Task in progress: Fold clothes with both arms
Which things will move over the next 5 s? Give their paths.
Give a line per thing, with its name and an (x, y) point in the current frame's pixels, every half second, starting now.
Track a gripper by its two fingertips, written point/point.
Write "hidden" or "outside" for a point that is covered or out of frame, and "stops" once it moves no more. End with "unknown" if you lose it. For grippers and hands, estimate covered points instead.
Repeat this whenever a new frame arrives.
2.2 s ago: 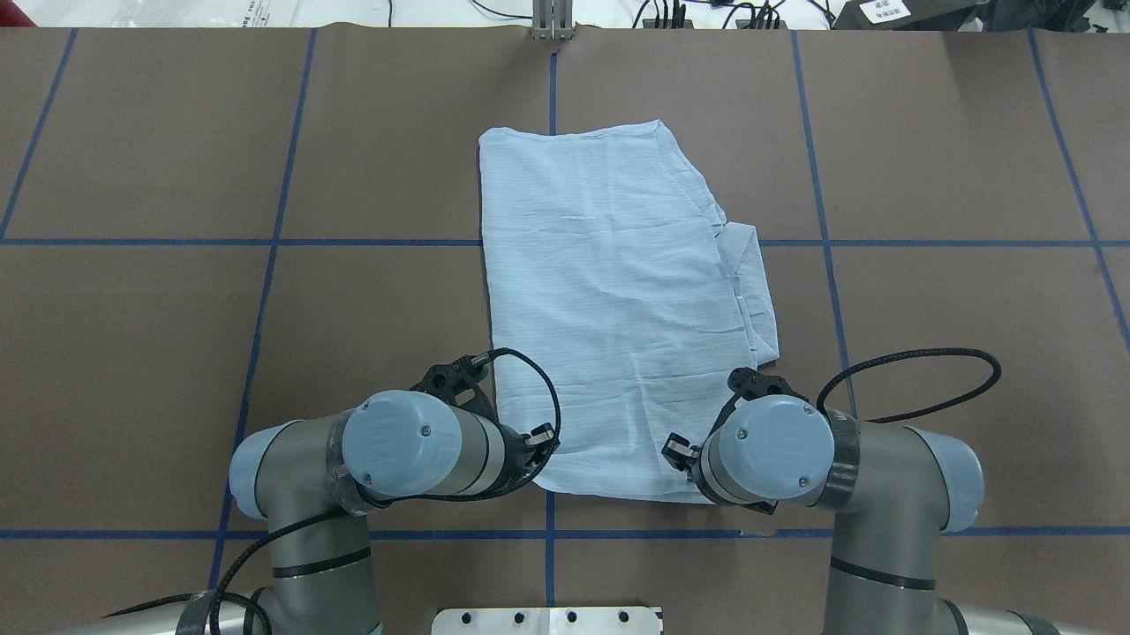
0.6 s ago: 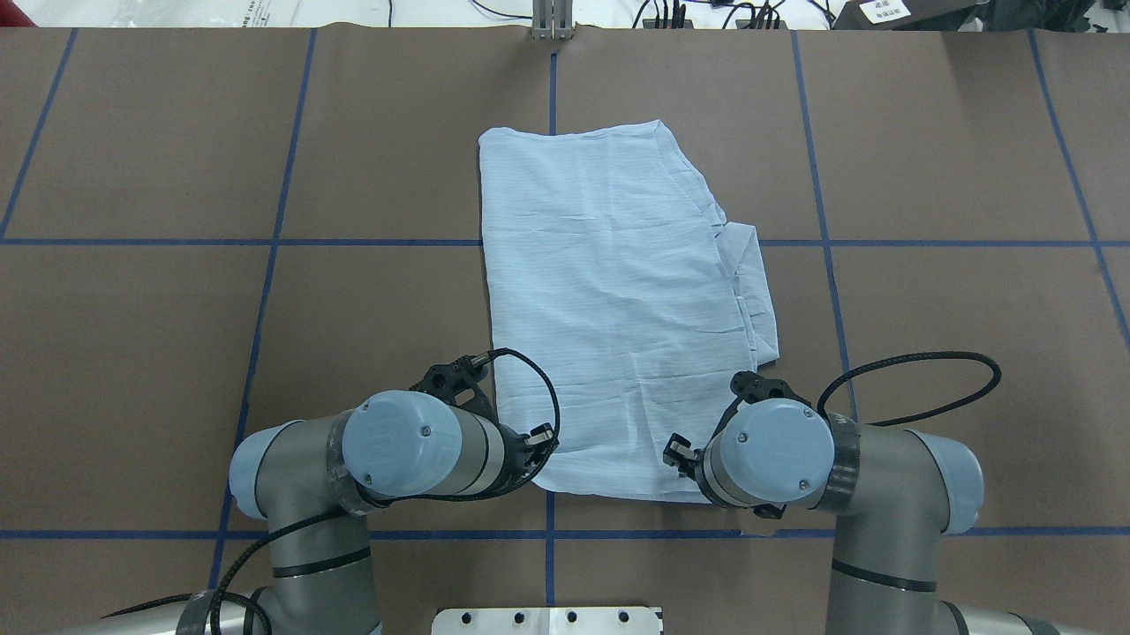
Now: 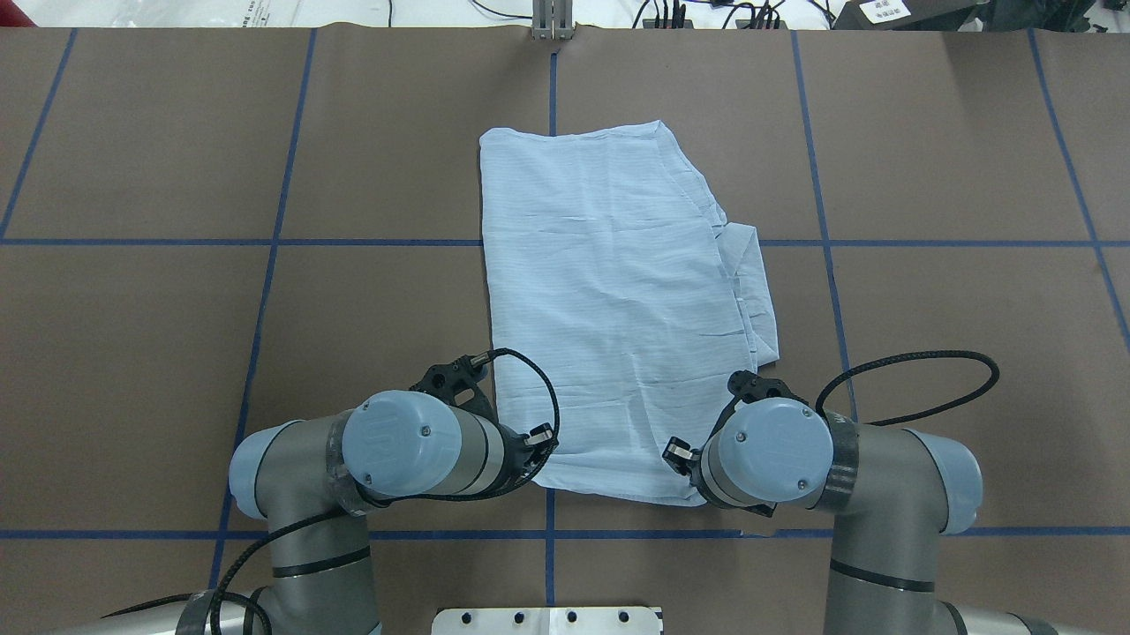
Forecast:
light blue shirt: (621, 317) (621, 317) (621, 317) (621, 317) (613, 388) (611, 416) (613, 370) (614, 345) (614, 335) (614, 328) (614, 321)
robot's left gripper: (530, 465)/(531, 464) (529, 464)/(530, 463) (533, 465)/(534, 464) (525, 494)/(526, 493) (516, 550)/(517, 550) (495, 571)/(497, 571) (492, 451)/(493, 450) (505, 334)/(507, 334) (508, 282)/(509, 281) (515, 251)/(516, 251) (508, 246)/(509, 245)
robot's right gripper: (694, 476)/(718, 489) (701, 479)/(703, 481) (694, 469)/(696, 471) (692, 477)/(694, 478) (680, 550)/(682, 552) (686, 561)/(688, 562) (695, 444)/(697, 445) (684, 340)/(686, 341) (670, 275)/(672, 276) (667, 243)/(669, 244) (654, 229)/(656, 230)

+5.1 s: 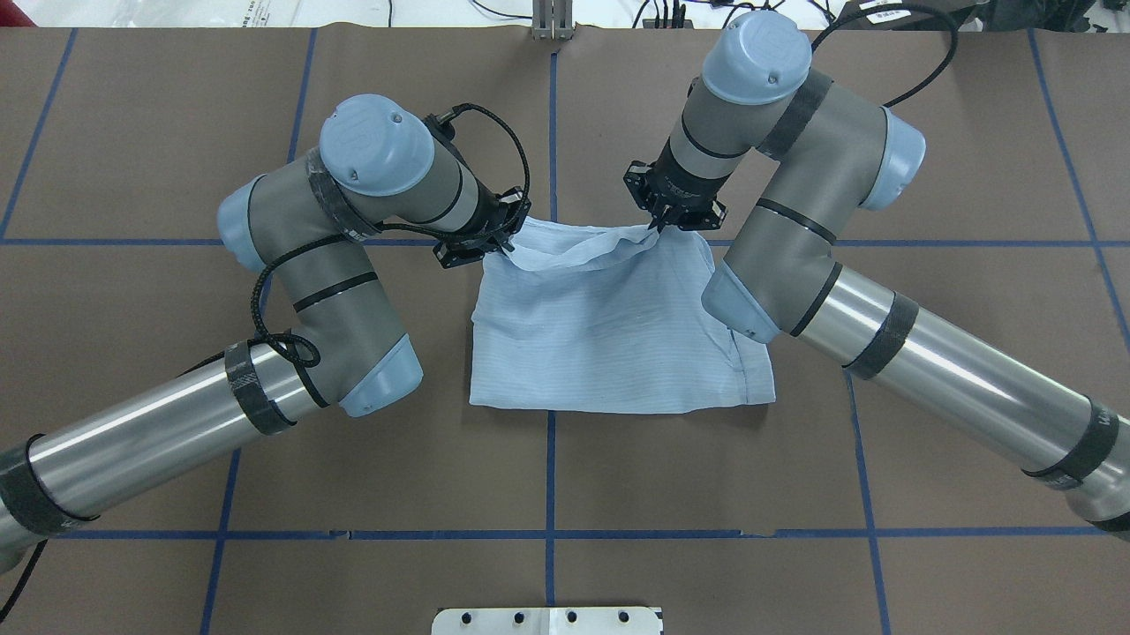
robot's left gripper: (506, 247)/(507, 246) (504, 248)/(505, 247) (472, 232)/(500, 212) (412, 209)/(465, 173) (283, 160)/(350, 144) (79, 98)/(156, 109) outside outside outside outside outside
robot's right gripper: (655, 227)/(657, 228) (661, 228)/(662, 228) (647, 209)/(686, 230) (674, 172)/(732, 200) (852, 132)/(916, 140) (1054, 160)/(1120, 150) outside outside outside outside outside

